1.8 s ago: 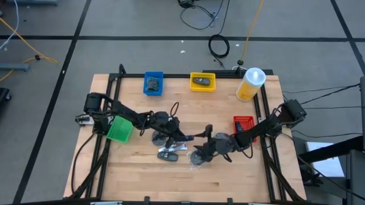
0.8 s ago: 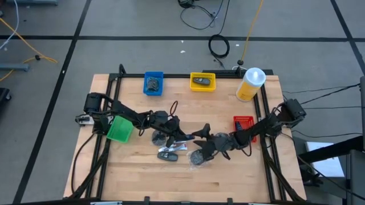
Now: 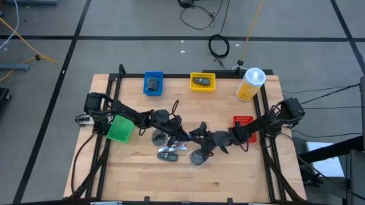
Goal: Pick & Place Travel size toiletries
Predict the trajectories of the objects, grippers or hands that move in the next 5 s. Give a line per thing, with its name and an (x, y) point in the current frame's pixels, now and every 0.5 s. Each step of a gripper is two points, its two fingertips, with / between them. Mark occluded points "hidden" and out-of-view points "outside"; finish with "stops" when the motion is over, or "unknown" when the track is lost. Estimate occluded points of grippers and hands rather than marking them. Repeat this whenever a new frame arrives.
small dark tube: (190, 137) (185, 143) hidden hidden hidden hidden hidden hidden (248, 128) stops
robot's left gripper: (190, 138)/(189, 140) (190, 138)/(189, 140) (191, 125)/(188, 136) (189, 121)/(189, 134) (189, 122)/(189, 134) (190, 125)/(189, 139) (178, 129)/(178, 144) (160, 132)/(161, 145) (155, 125)/(160, 137) (157, 120)/(162, 128) (158, 127)/(160, 133)
robot's right gripper: (191, 140)/(189, 134) (191, 142)/(190, 138) (201, 143)/(201, 139) (246, 130)/(249, 126) (250, 125)/(254, 122) (246, 128)/(252, 123) (221, 133)/(226, 126) (199, 146)/(199, 136) (195, 147)/(196, 138) stops

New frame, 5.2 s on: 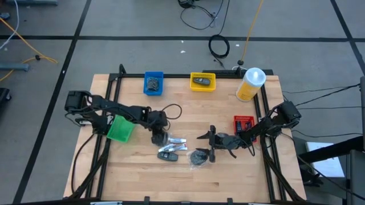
round grey scrubber in plastic wrap: (160, 138) (156, 134) (158, 132) (159, 131) (160, 129) (161, 124) (161, 120) stops
robot's left gripper: (159, 130)/(160, 133) (157, 126)/(157, 126) (166, 124)/(166, 125) (152, 128)/(151, 138) (159, 132)/(156, 141) (159, 127)/(159, 130) (162, 128)/(162, 129) (166, 120)/(168, 130) (159, 117)/(163, 124) (160, 121)/(161, 121) (163, 124)/(163, 124)

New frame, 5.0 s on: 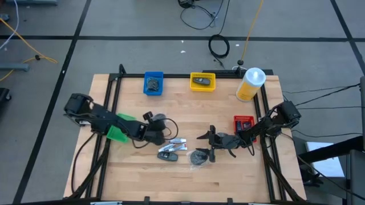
round grey scrubber in plastic wrap: (159, 121) hidden hidden hidden hidden hidden (153, 130) hidden hidden (136, 102) (145, 91)
robot's left gripper: (163, 124)/(163, 124) (178, 143)/(178, 143) (181, 142)/(181, 142) (185, 133)/(184, 143) (187, 130)/(187, 141) (188, 131)/(188, 135) (174, 130)/(174, 130) (131, 121)/(131, 121) (120, 121)/(121, 121) (133, 116)/(134, 116) (151, 83)/(153, 84)
robot's right gripper: (195, 148)/(196, 139) (193, 149)/(194, 139) (187, 146)/(187, 140) (188, 141)/(188, 140) (189, 135)/(189, 135) (189, 135)/(189, 135) (198, 136)/(198, 131) (205, 131)/(206, 125) (214, 124)/(215, 120) stops

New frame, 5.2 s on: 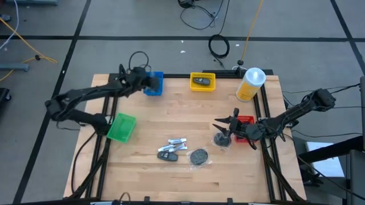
robot's left gripper: (151, 77)/(152, 77) (153, 79)/(154, 79) (153, 85)/(153, 85) (163, 85)/(163, 85) (174, 124)/(174, 124) (180, 145)/(180, 146) (186, 138)/(186, 139) (179, 143)/(178, 151) (165, 138)/(169, 148) (165, 142)/(167, 147) (166, 145)/(167, 147)
robot's right gripper: (213, 124)/(215, 120) (213, 124)/(215, 120) (213, 124)/(215, 120) (213, 125)/(214, 121) (204, 147)/(203, 143) (199, 145)/(199, 141) (200, 147)/(199, 137) (202, 149)/(200, 137) stops

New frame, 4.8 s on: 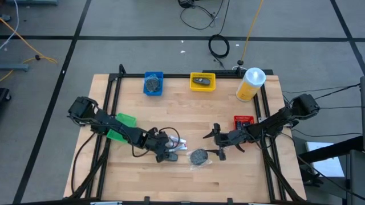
small white toothpaste tube: (168, 146) (163, 141) (132, 123) (125, 128) (121, 131) (121, 132) (122, 130) (122, 129) (122, 129) hidden hidden
robot's left gripper: (166, 144)/(167, 148) (161, 143)/(161, 144) (128, 128)/(129, 128) (122, 125)/(123, 126) (121, 125)/(123, 126) (130, 123)/(132, 124) (124, 114)/(127, 115) (125, 111)/(127, 112) (161, 117)/(162, 118) (179, 126)/(180, 129) (181, 132)/(181, 134)

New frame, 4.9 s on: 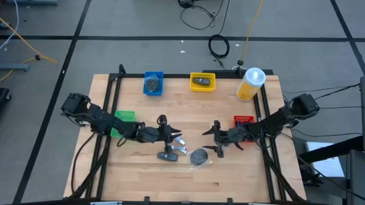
small white toothpaste tube: (178, 138) (178, 138) (178, 138) (167, 134) (148, 128) (128, 121) hidden hidden hidden (125, 130) (125, 130)
robot's left gripper: (182, 132)/(183, 134) (176, 133)/(176, 140) (176, 131)/(175, 140) (175, 135)/(175, 136) (147, 135)/(147, 135) (122, 128)/(122, 128) (118, 125)/(122, 127) (136, 123)/(142, 127) (177, 138)/(177, 144) (178, 142)/(178, 147) (180, 144)/(180, 150)

